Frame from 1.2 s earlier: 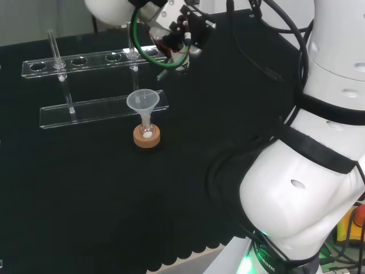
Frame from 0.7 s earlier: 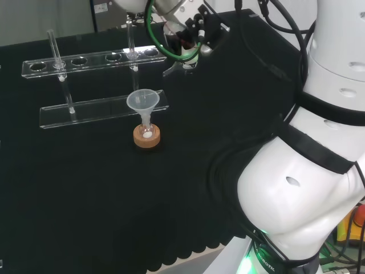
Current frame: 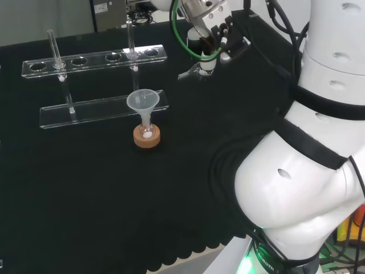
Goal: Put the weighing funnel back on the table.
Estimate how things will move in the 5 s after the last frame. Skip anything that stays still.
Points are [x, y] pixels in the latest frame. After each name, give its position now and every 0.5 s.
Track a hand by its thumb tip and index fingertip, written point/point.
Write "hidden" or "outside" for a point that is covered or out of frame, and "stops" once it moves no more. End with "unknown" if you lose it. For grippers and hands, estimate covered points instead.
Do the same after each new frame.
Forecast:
glass weighing funnel: [196, 72] [198, 83] [198, 93] [197, 101] [196, 108] [193, 111] [192, 113] [190, 115] stops
white robot hand: [205, 73]/[197, 62] [207, 84]/[200, 73] [207, 94]/[200, 83] [207, 103]/[200, 92] [205, 109]/[200, 100] [202, 113]/[197, 103] [200, 115]/[195, 105] [199, 117]/[194, 107] [198, 118]/[193, 109] stops

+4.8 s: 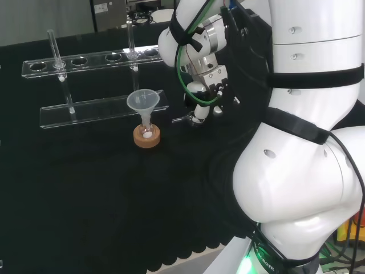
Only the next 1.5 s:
white robot hand: [197, 120]/[192, 111] [198, 120]/[194, 109] [199, 117]/[195, 105] [200, 111]/[196, 99]

